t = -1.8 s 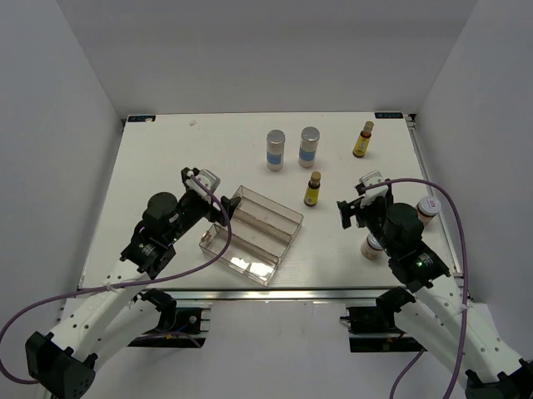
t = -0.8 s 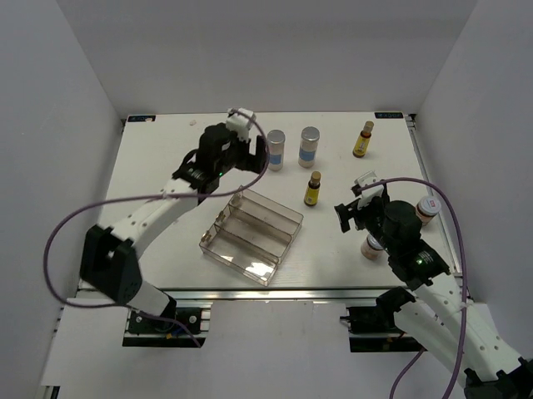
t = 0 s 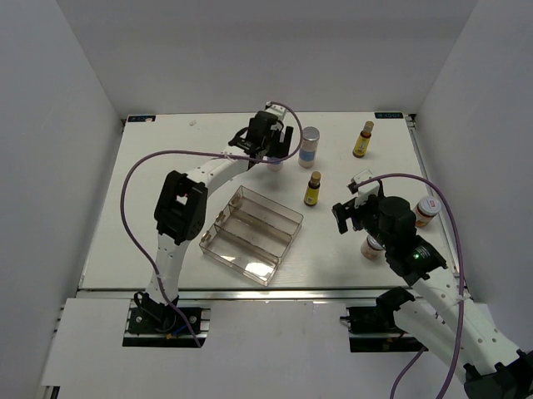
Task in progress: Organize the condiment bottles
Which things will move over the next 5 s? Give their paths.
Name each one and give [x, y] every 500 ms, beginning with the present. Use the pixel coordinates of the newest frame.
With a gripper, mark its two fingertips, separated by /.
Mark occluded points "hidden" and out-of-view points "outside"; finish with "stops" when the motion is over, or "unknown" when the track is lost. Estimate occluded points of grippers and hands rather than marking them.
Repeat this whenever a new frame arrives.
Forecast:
blue-label shaker with silver lid: [276, 150] [271, 153] [263, 153] [247, 166] [243, 189] [244, 195] stops
blue-label shaker with silver lid: [308, 147] [308, 147] [308, 147] [308, 147] [308, 147] [308, 147] [308, 147] [308, 147] [308, 146] [306, 146] [294, 169]
robot's left gripper: [261, 143]/[285, 149] [266, 143]/[283, 147] [256, 131]/[275, 136] [236, 159]/[255, 165] [237, 178]/[254, 184] [237, 183]/[257, 191] [231, 171]/[256, 181] [188, 158]/[220, 164] [185, 158]/[216, 164] stops
robot's right gripper: [333, 209]/[358, 194] [333, 209]/[358, 194] [334, 208]/[357, 195] [346, 201]/[346, 201] [347, 201]/[347, 201] [335, 208]/[355, 196] [315, 184]/[338, 168] [298, 144]/[321, 136] [298, 143]/[319, 138] [302, 146]/[318, 141] [293, 149]/[304, 135]

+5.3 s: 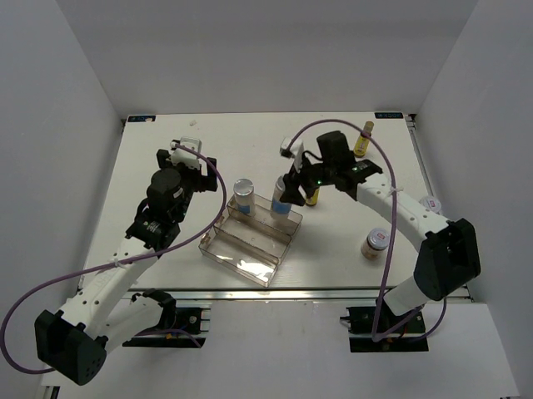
blue-label shaker with silver lid: [282, 198] [276, 207] [267, 206] [264, 207] [264, 208] [264, 208] [264, 208] [264, 208] hidden [265, 208] [265, 208]
small yellow-label bottle: [312, 190] [312, 190] [312, 190] [312, 190] [312, 190] [312, 190] [314, 189] [301, 198] [265, 235] [245, 222] [239, 219]
robot's left gripper: [183, 157]/[214, 163] [183, 158]/[214, 163] [183, 158]/[213, 163] [182, 158]/[213, 163] [183, 158]/[213, 163] [183, 158]/[214, 163] [183, 158]/[214, 163] [183, 157]/[214, 163] [179, 157]/[211, 161] [150, 160]/[182, 155] [148, 160]/[180, 154]
robot's right gripper: [280, 198]/[287, 182] [271, 207]/[278, 193] [261, 204]/[270, 189] [267, 184]/[279, 166] [301, 175]/[322, 161] [308, 180]/[324, 171] [313, 183]/[320, 178] [292, 196]/[295, 187] [255, 228]/[256, 219] [232, 211]/[235, 203] [230, 215]/[235, 203]

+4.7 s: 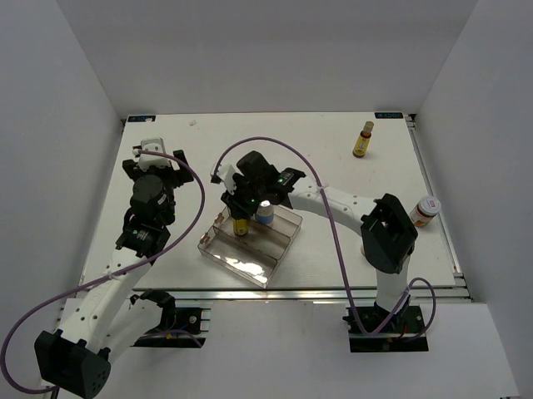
small yellow-label bottle: [363, 140] [363, 140] [363, 140] [363, 140] [363, 140] [363, 140] [362, 140] [358, 140] [327, 168] [290, 222] [266, 226]
robot's left gripper: [148, 160]/[180, 154] [149, 160]/[181, 154] [154, 157]/[186, 154] [170, 154]/[201, 156] stops
robot's right gripper: [232, 215]/[235, 208] [225, 210]/[232, 195] [258, 155]/[264, 147] [335, 138]/[359, 134] [353, 129]/[372, 129] [356, 134]/[374, 134] [362, 129]/[371, 129] [359, 133]/[367, 133] [338, 132]/[345, 126] [284, 216]/[285, 207] [253, 226]/[254, 217]

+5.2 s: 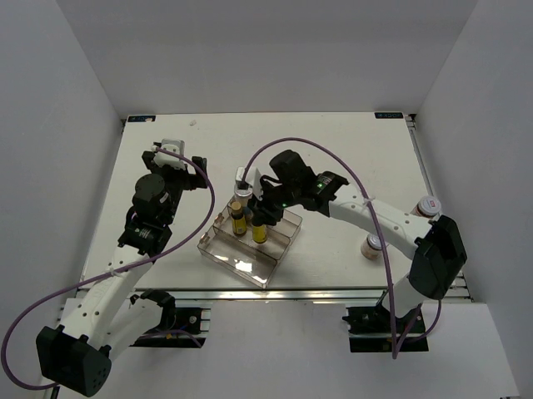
robot's left gripper: [174, 154]/[205, 158] [174, 154]/[205, 158] [174, 154]/[205, 158] [214, 160]/[217, 161] [326, 194]/[338, 221] [353, 230]/[362, 256] [377, 229]/[385, 255] [383, 228]/[391, 247] [353, 227]/[362, 247] [295, 204]/[313, 222] [223, 220]/[245, 227]
robot's right gripper: [251, 221]/[253, 212] [248, 221]/[251, 213] [246, 225]/[251, 209] [289, 177]/[289, 177] [370, 148]/[395, 146] [378, 143]/[407, 143] [375, 145]/[402, 144] [374, 148]/[401, 146] [389, 146]/[393, 146] [389, 148]/[389, 148] [386, 150]/[386, 150]

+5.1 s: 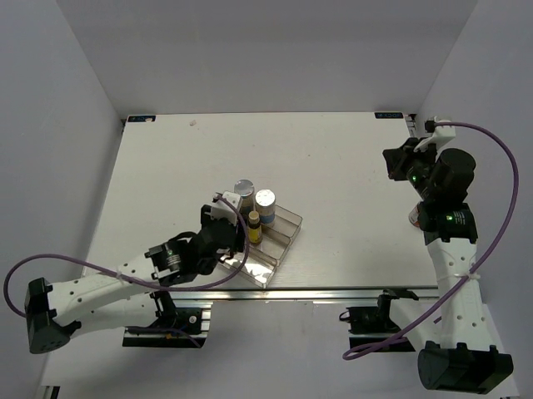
short orange-label jar with white lid: [425, 212] [425, 212] [425, 212] [425, 212] [425, 212] [425, 212] [425, 212] [426, 211] [425, 210] [413, 211] [381, 211]
robot's left gripper: [222, 220]/[244, 226] [214, 221]/[234, 224] [216, 226]/[236, 228] [214, 222]/[241, 224] [203, 187]/[234, 189] [193, 188]/[224, 192] stops
robot's right gripper: [385, 150]/[386, 150] [384, 152]/[385, 152] [382, 153]/[386, 153] [370, 155]/[392, 153] [386, 161]/[413, 166] [406, 193]/[435, 201] [424, 202]/[451, 212] [417, 207]/[442, 216] [418, 203]/[440, 211] [407, 206]/[426, 213] [374, 206]/[389, 199]

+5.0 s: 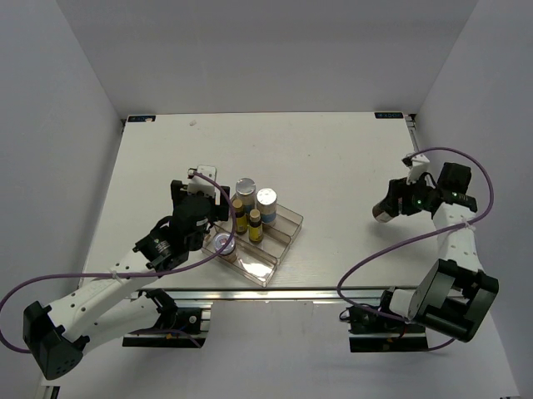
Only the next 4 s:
short orange-label jar with white lid: [387, 209] [319, 235] [275, 248] [257, 247] [252, 247] [254, 254] [258, 261] stops
robot's left gripper: [191, 191]/[222, 195] [188, 190]/[219, 193] [178, 190]/[210, 191] [160, 190]/[193, 187] [159, 190]/[191, 186] [159, 189]/[191, 186] [159, 189]/[192, 186] [162, 189]/[194, 186] [180, 182]/[212, 185]
robot's right gripper: [380, 205]/[396, 199] [311, 239]/[311, 218] [271, 258]/[267, 237] [251, 255]/[250, 236] [243, 251]/[245, 232] [248, 266]/[248, 246] [252, 269]/[253, 250] [248, 265]/[248, 238] [274, 204]/[289, 177]

